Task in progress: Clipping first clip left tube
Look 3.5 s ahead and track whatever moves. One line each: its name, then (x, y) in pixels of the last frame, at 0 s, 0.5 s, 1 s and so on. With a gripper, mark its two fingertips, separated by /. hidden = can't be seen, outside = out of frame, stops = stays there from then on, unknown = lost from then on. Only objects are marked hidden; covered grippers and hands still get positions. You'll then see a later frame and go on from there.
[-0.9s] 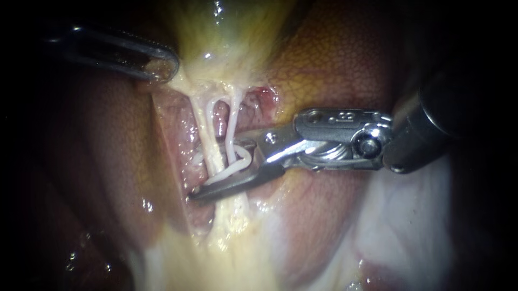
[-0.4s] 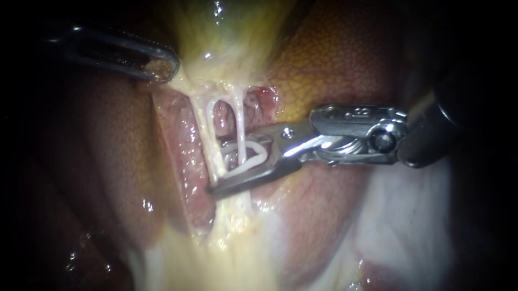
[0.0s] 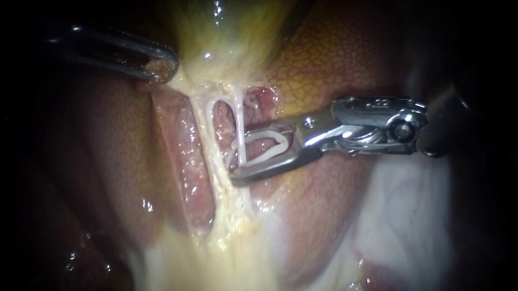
white surgical clip: (259, 150) (290, 150) (276, 170) (267, 175) (254, 179) (233, 191) (219, 214) (212, 223)
right gripper: (234, 137)/(231, 179) (263, 132)/(267, 181) (247, 153)/(254, 209) (236, 162)/(246, 214) (223, 169)/(236, 217) (201, 181)/(218, 232) (182, 201)/(202, 252) (176, 224)/(183, 241)

